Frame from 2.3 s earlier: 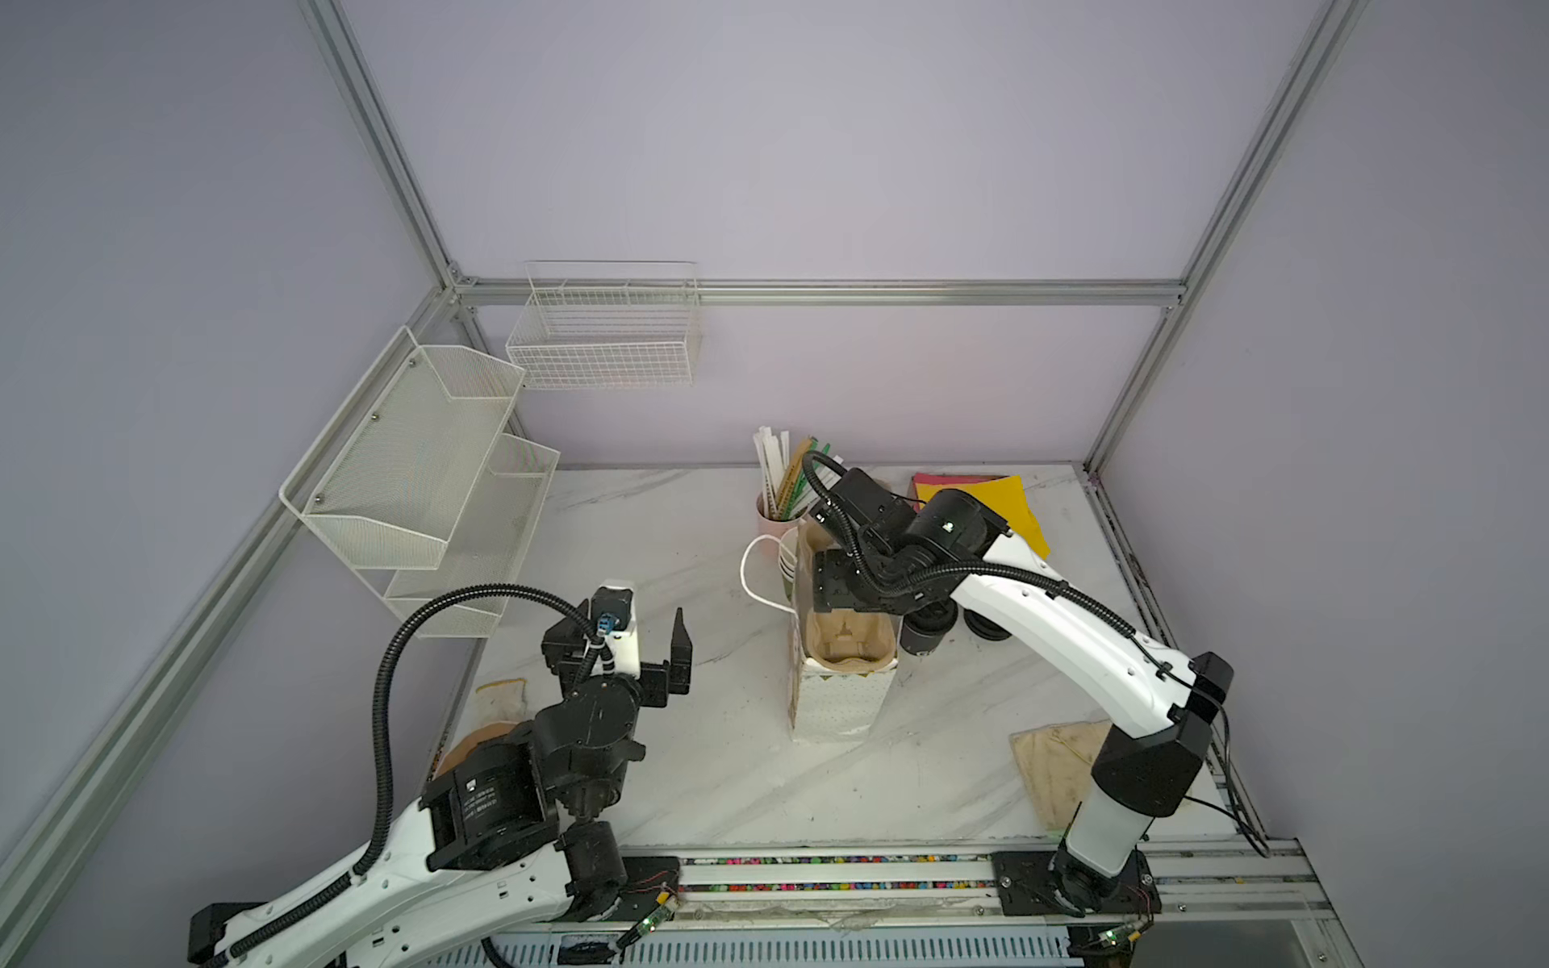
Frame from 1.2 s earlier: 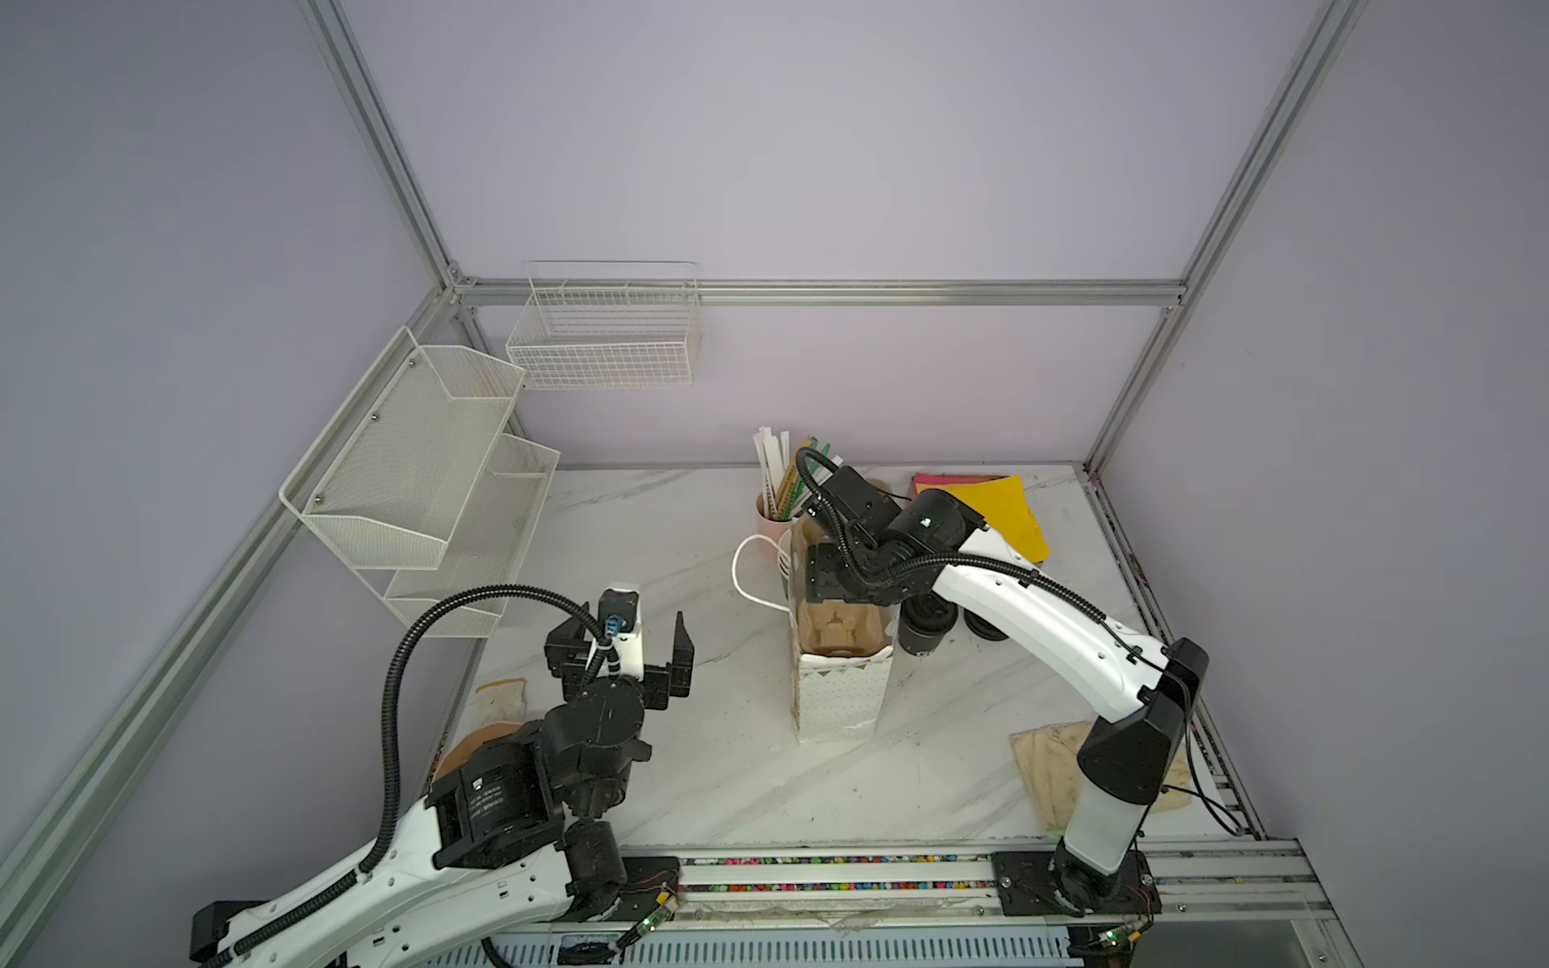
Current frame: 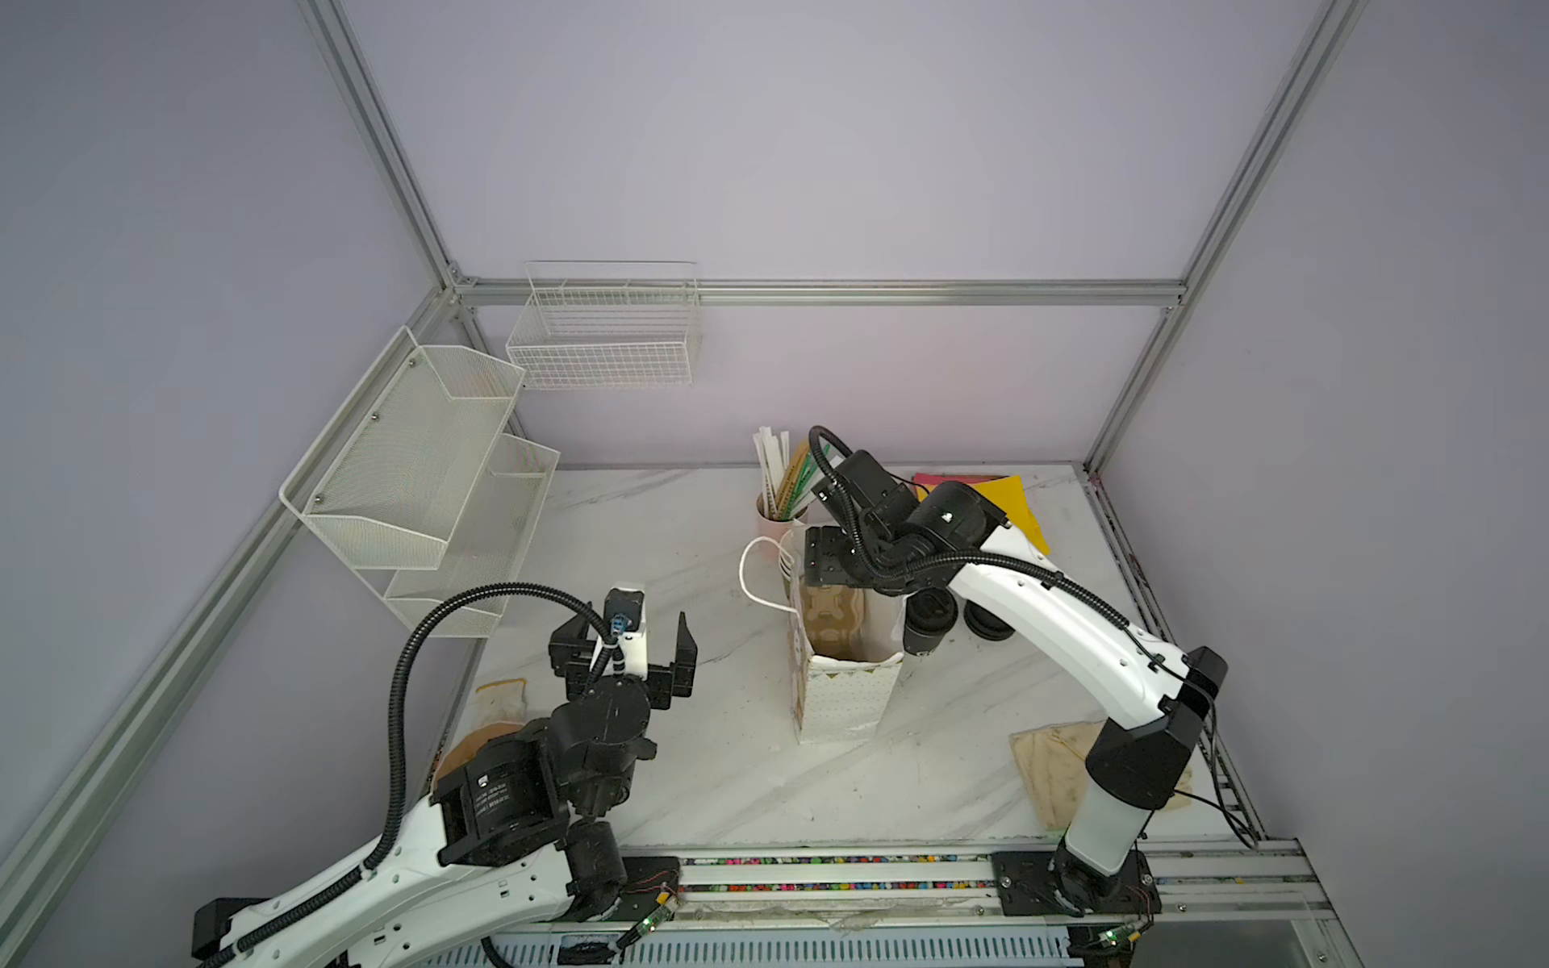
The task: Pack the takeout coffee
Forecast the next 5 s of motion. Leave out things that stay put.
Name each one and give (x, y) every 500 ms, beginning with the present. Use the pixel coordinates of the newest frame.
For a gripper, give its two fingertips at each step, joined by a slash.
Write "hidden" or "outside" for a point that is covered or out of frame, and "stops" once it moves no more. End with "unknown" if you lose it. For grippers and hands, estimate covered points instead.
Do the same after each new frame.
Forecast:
white paper bag: (845, 636) (845, 636) (845, 636) (848, 636) (855, 634) (864, 632) (876, 624) (881, 622) stops
brown pulp cup carrier: (833, 612) (833, 612) (833, 612) (834, 612) (839, 612) (849, 610) (869, 603) stops
robot's right gripper: (807, 564)/(861, 567) (849, 546)/(910, 551) (887, 607)/(942, 613) (880, 613)/(912, 616) (909, 600)/(912, 600) (917, 592)/(919, 592) (930, 586)/(933, 587) (925, 586)/(928, 586) (929, 578)/(932, 578) (906, 559)/(958, 567) (950, 522)/(1024, 541)

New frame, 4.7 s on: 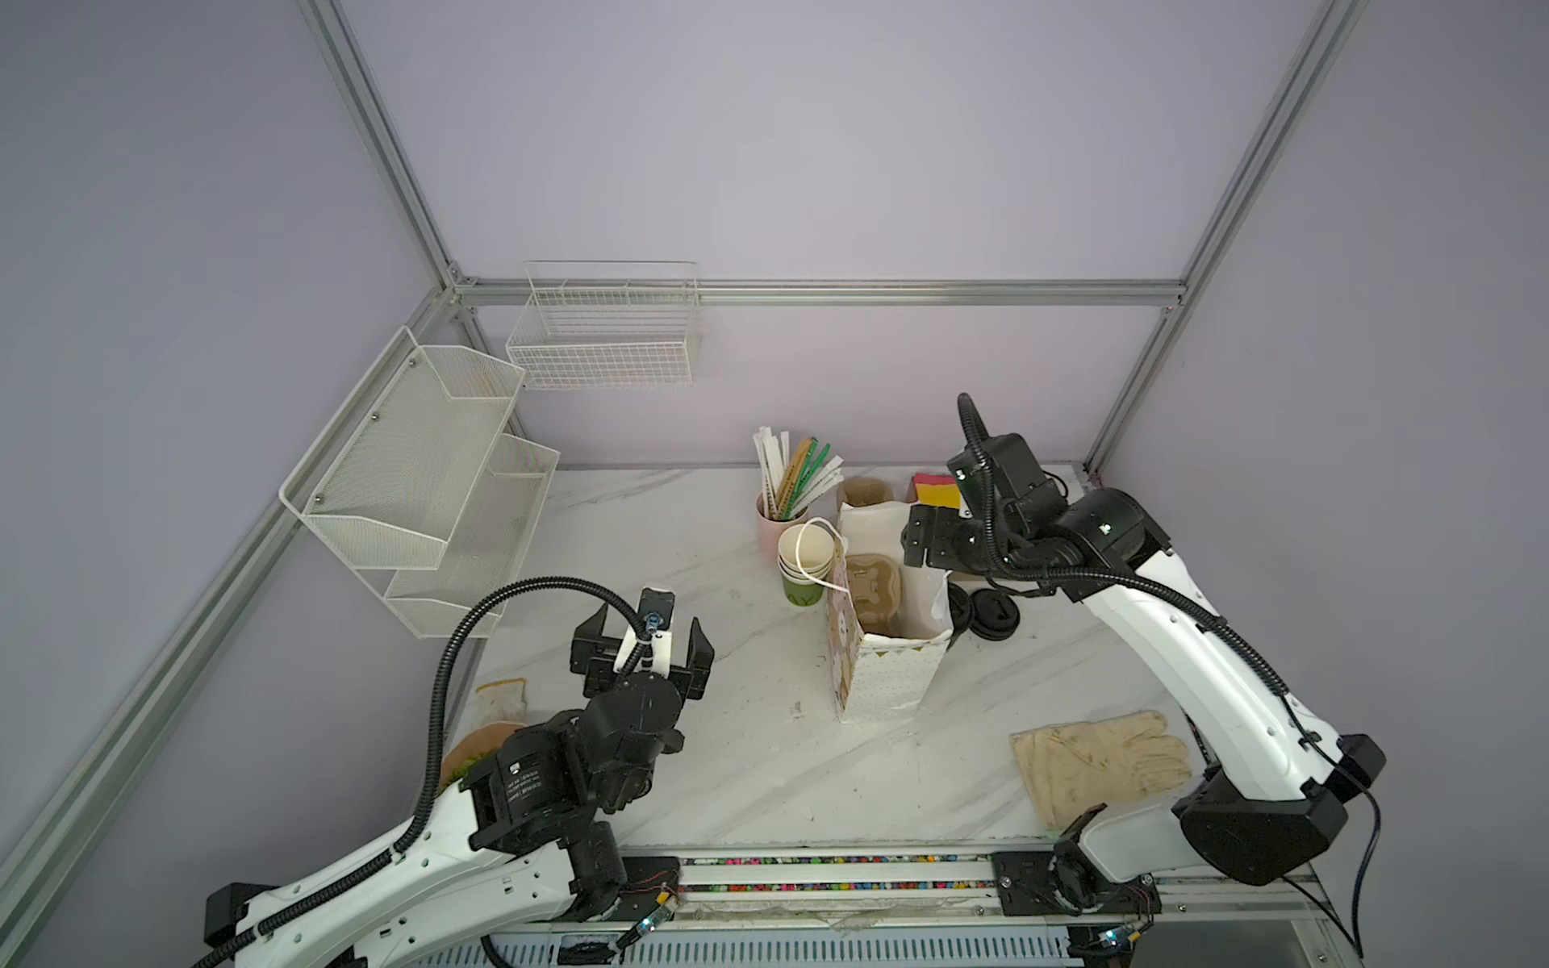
robot's right gripper: (904, 537)/(971, 547) (989, 527)/(1063, 554) (1013, 586)/(1084, 616) (965, 600)/(1028, 624) (946, 596)/(1008, 616) (932, 595)/(993, 613) (926, 601)/(980, 615) stops

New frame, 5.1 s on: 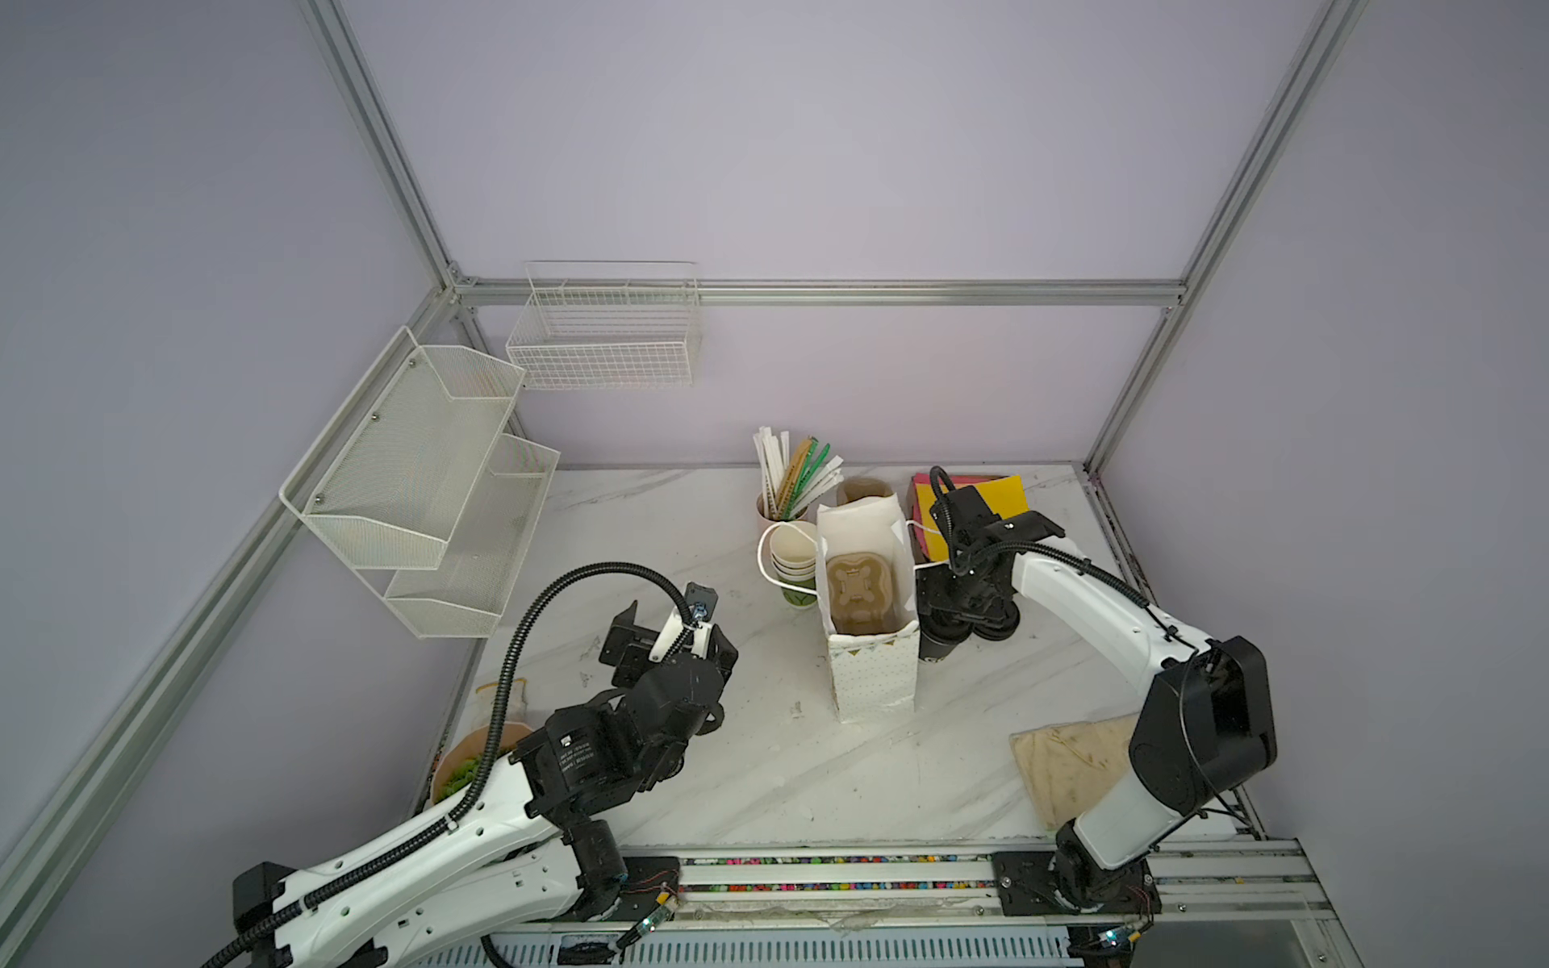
black lidded coffee cup: (941, 624) (950, 628) (965, 645) (976, 649) (983, 666) (990, 688) stops
robot's right gripper: (921, 607)/(968, 617) (932, 606)/(976, 616) (950, 627)/(995, 637) (965, 629)/(1011, 642) (972, 642)/(1019, 655) (977, 663)/(1025, 675) (978, 674)/(1031, 686) stops

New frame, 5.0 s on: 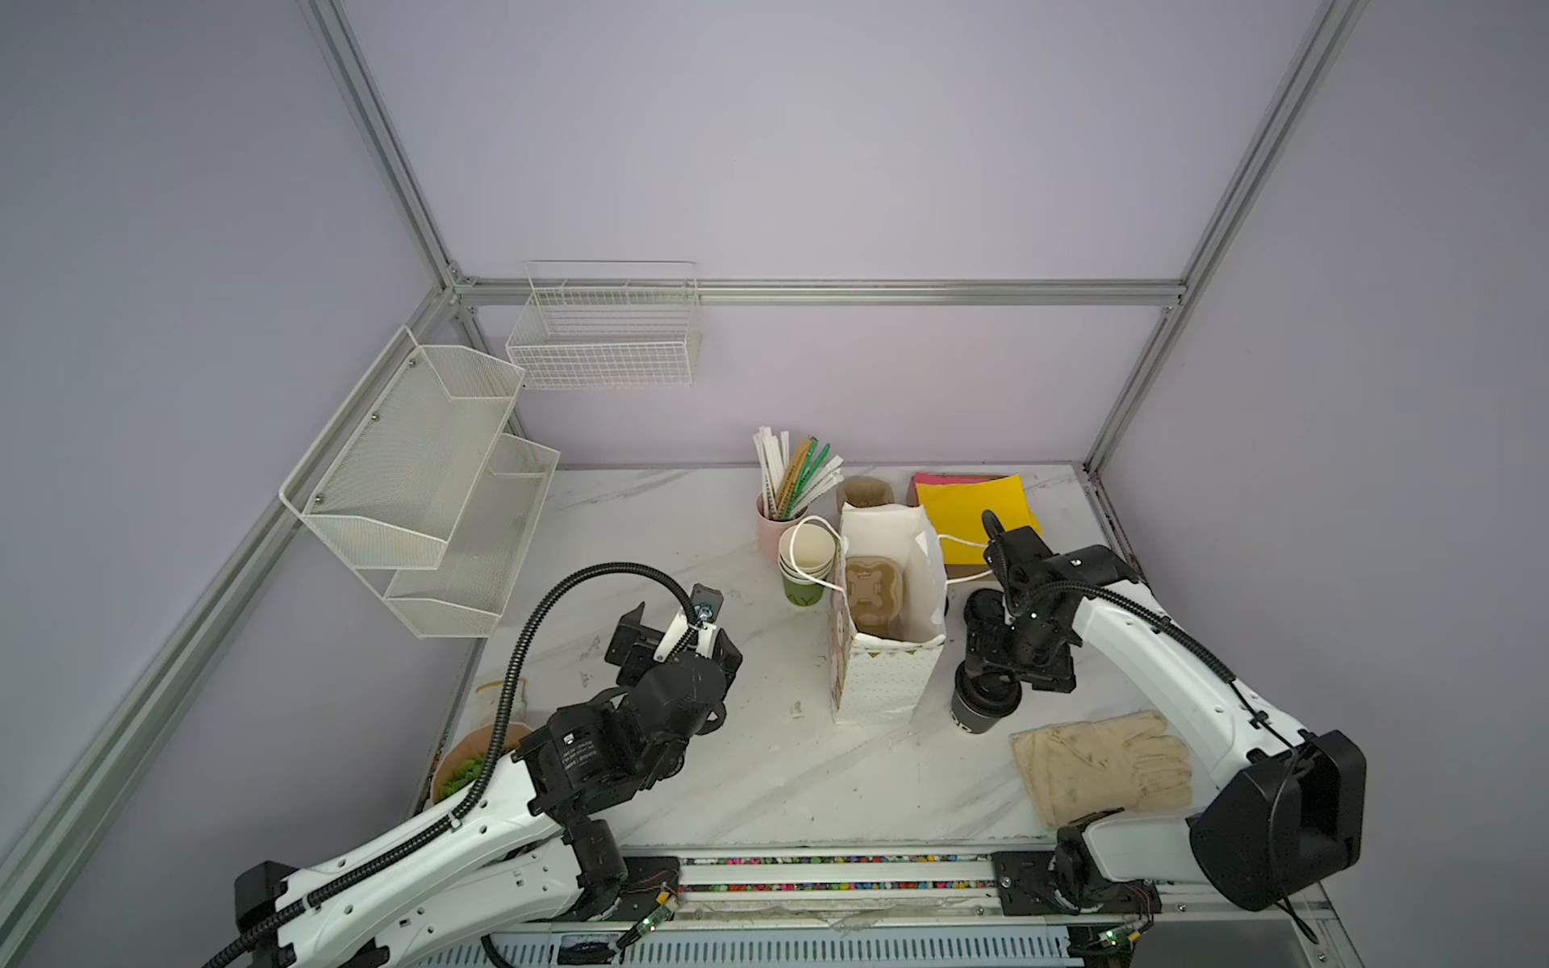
black lidded coffee cup: (983, 697) (983, 697) (983, 697) (983, 697) (983, 697) (983, 697) (983, 697) (983, 697) (989, 693) (1001, 688) (1001, 652)
robot's right gripper: (970, 673)/(1032, 687) (967, 672)/(1028, 686) (969, 672)/(1027, 686) (962, 679)/(1019, 691) (964, 676)/(1024, 688) (966, 681)/(1022, 692) (967, 681)/(1018, 691) (964, 683)/(1018, 694) (970, 681)/(1020, 691) (987, 679)/(1037, 692) (996, 625)/(1047, 641)

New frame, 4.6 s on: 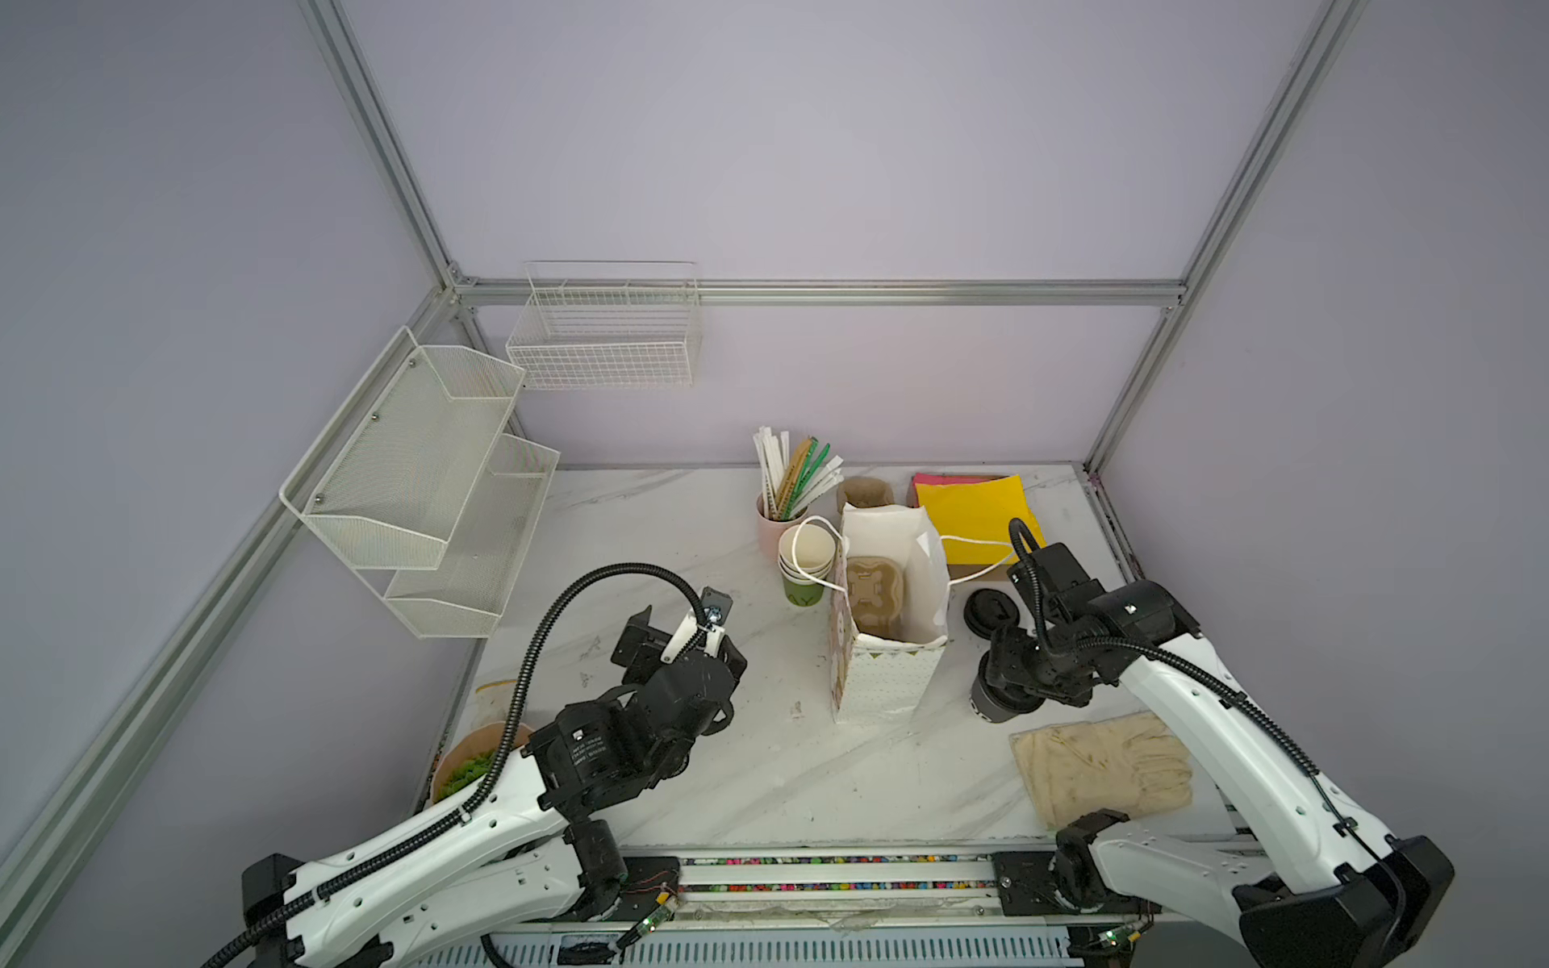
black lidded coffee cup: (1004, 687) (1000, 643) (996, 599) (1001, 567) (1000, 550) (995, 544) (978, 540) (983, 535) (973, 553) (955, 570) (935, 582)
robot's left gripper: (653, 610)/(723, 638) (662, 619)/(731, 647) (711, 656)/(779, 672) (750, 680)/(813, 689) (776, 683)/(836, 691) (760, 684)/(821, 690) (758, 688)/(818, 694) (756, 690)/(816, 695) (763, 696)/(821, 703) (794, 682)/(851, 689) (765, 653)/(828, 662)
robot's right gripper: (989, 674)/(1040, 687) (996, 623)/(1047, 639) (998, 587)/(1046, 604) (1008, 564)/(1055, 580) (1011, 551)/(1055, 567) (1008, 543)/(1051, 559) (989, 537)/(1032, 553) (996, 534)/(1038, 550) (987, 548)/(1030, 564) (968, 562)/(1012, 574) (923, 579)/(971, 584)

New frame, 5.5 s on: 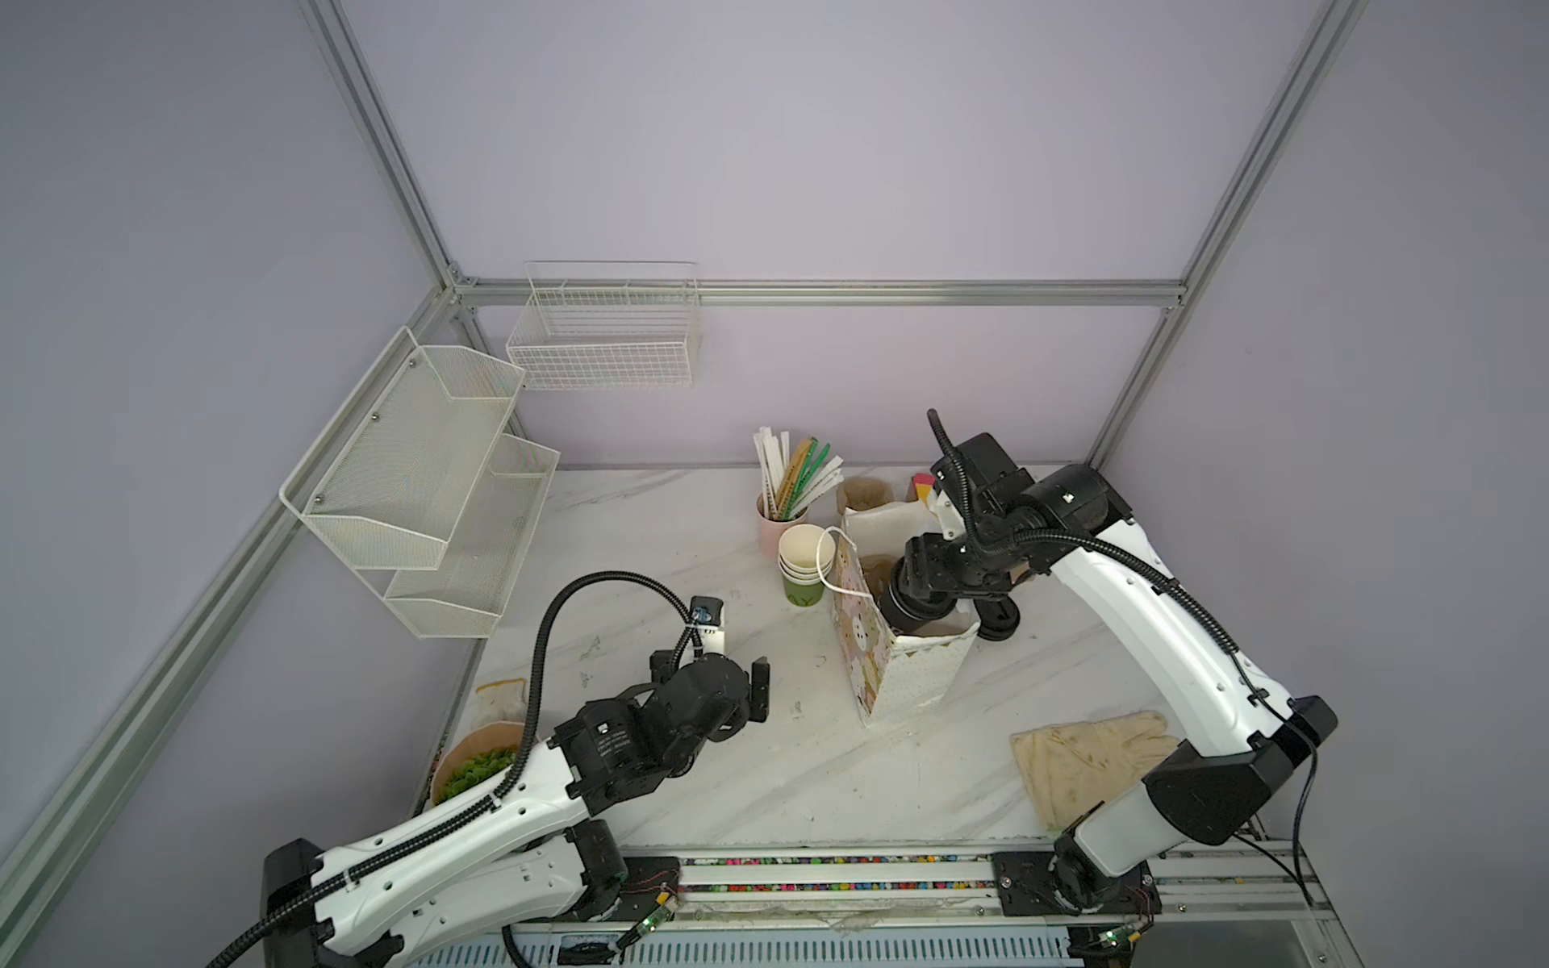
black lidded coffee cup: (915, 593) (913, 596) (911, 600) (908, 604) (905, 608) (903, 611) (901, 614) hidden hidden hidden (895, 620)
robot's left gripper: (694, 653)/(763, 662) (647, 649)/(721, 663) stops
robot's right gripper: (901, 587)/(949, 589) (888, 605)/(936, 603) (892, 620)/(939, 617) (890, 627)/(936, 622) (889, 637)/(934, 631) (888, 639)/(934, 633) (892, 647)/(938, 640) (887, 653)/(932, 645) (890, 664)/(934, 655) (879, 649)/(933, 638) (872, 637)/(937, 625)

